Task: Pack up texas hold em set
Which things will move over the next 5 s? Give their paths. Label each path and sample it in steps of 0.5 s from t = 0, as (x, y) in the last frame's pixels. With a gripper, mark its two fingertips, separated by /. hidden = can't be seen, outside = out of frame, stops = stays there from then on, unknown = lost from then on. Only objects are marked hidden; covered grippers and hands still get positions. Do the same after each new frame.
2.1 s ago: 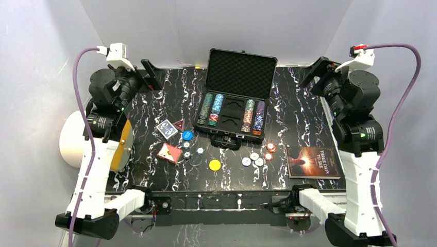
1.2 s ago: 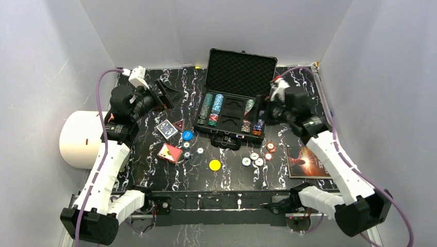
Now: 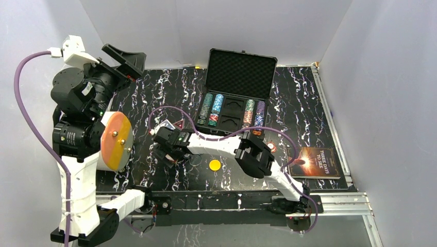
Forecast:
red card deck: (170, 153) (170, 153) (178, 137) (196, 114) (205, 109) (203, 112) (207, 108) (221, 103) (229, 101) (237, 100) (234, 103)
left gripper: (145, 55)/(141, 76) (148, 57)/(143, 79) (158, 65)/(150, 84) (182, 82)/(168, 98) (198, 101)/(185, 112) (202, 111)/(193, 116) (203, 105)/(197, 110) (218, 100)/(212, 104) (226, 98)/(221, 103) (234, 97)/(229, 102) (235, 100)/(228, 106)
right gripper: (156, 151)/(172, 166) (156, 153)/(171, 167) (174, 139)/(187, 154) (198, 122)/(208, 137) (207, 119)/(216, 132) (207, 123)/(216, 135) (219, 121)/(228, 134) (246, 114)/(260, 121) (253, 113)/(266, 121) (260, 113)/(272, 121) (260, 113)/(272, 121)

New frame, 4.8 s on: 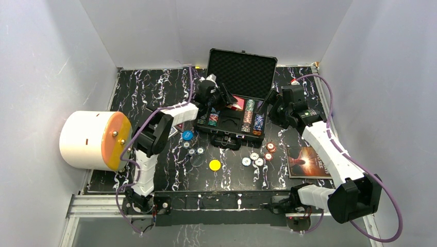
left gripper: (236, 100)/(228, 106) (235, 100)/(227, 104) (232, 99)/(224, 103) (230, 101)/(224, 104) (228, 102)/(223, 104) (215, 91)/(212, 96) (197, 76)/(194, 85) (178, 61)/(177, 74) (168, 58)/(168, 73) stops
right gripper: (260, 113)/(272, 121) (260, 113)/(272, 121) (260, 113)/(272, 121) (260, 113)/(272, 121) (260, 113)/(272, 121) (235, 117)/(247, 127) (200, 121)/(212, 133) (166, 126)/(177, 140) (156, 129)/(168, 144) (157, 127)/(168, 142) (157, 125)/(169, 139)

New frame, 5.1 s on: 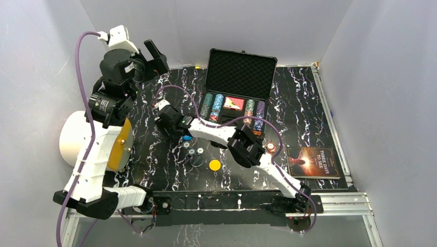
blue card deck: hidden (169, 124) (181, 113) (197, 105) (213, 97) (211, 105) (215, 112) (226, 117) (230, 119) stops
left gripper: (165, 56)/(167, 72) (172, 55)/(170, 70) (185, 66)/(181, 79) (199, 80)/(192, 89) (212, 93)/(203, 100) (210, 100)/(202, 107) (213, 108)/(206, 114) (223, 114)/(218, 121) (228, 116)/(223, 123) (226, 116)/(221, 125) (223, 116)/(218, 124)
right gripper: (157, 124)/(169, 138) (162, 121)/(173, 136) (178, 114)/(189, 129) (196, 111)/(207, 124) (214, 107)/(225, 120) (223, 104)/(236, 113) (234, 103)/(248, 110) (247, 104)/(260, 111) (251, 105)/(264, 113) stops

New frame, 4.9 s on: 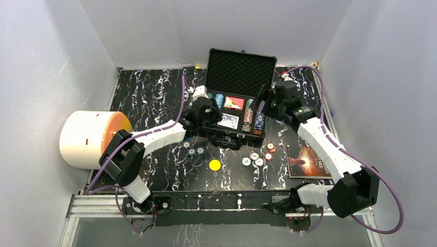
left gripper: (223, 116)/(218, 124) (225, 117)/(221, 124) (229, 117)/(222, 124) (225, 119)/(220, 124) (223, 120)/(220, 125) (224, 118)/(220, 124) (225, 111)/(220, 118) (217, 105)/(215, 114) (208, 107)/(206, 117) (203, 108)/(200, 118) (199, 109)/(194, 119)
right gripper: (252, 108)/(265, 115) (253, 108)/(266, 116) (253, 110)/(266, 117) (253, 110)/(266, 117) (253, 110)/(266, 117) (254, 110)/(266, 117) (258, 118)/(270, 125) (258, 140)/(270, 147) (243, 155)/(257, 159) (240, 161)/(254, 163) (238, 166)/(251, 167)

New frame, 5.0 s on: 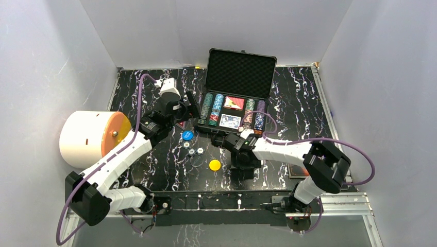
left gripper: (199, 109)/(194, 119) (206, 112)/(199, 122) (213, 115)/(205, 124) (220, 120)/(211, 127) (227, 126)/(217, 131) (225, 125)/(217, 131) (221, 123)/(216, 130) (218, 123)/(214, 130) (215, 124)/(212, 129) (213, 119)/(210, 123) (214, 111)/(210, 114)
right gripper: (238, 166)/(251, 167) (237, 155)/(248, 158) (236, 144)/(245, 149) (234, 135)/(240, 141) (228, 130)/(234, 137) (224, 129)/(230, 137) (220, 128)/(227, 137) (217, 127)/(224, 136) (214, 126)/(221, 137) (219, 121)/(227, 131) (239, 106)/(250, 113)

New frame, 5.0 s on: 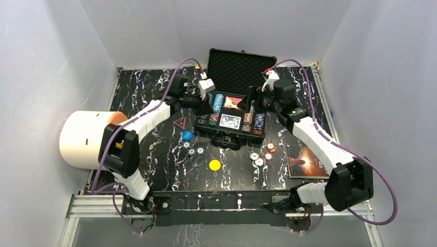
left gripper: (214, 111)/(210, 114) (214, 106)/(211, 109) (216, 107)/(213, 110) (206, 106)/(201, 110) (195, 104)/(188, 110) (185, 103)/(176, 109) (186, 105)/(178, 111) (188, 107)/(179, 113) (187, 110)/(178, 116) (187, 113)/(176, 119) (190, 114)/(176, 121)
right gripper: (238, 106)/(250, 113) (246, 108)/(257, 115) (246, 108)/(257, 115) (236, 108)/(245, 115) (226, 109)/(233, 115) (216, 110)/(221, 114) (215, 107)/(222, 112) (215, 105)/(223, 110) (215, 104)/(224, 109) (216, 104)/(226, 109) (221, 102)/(232, 106)

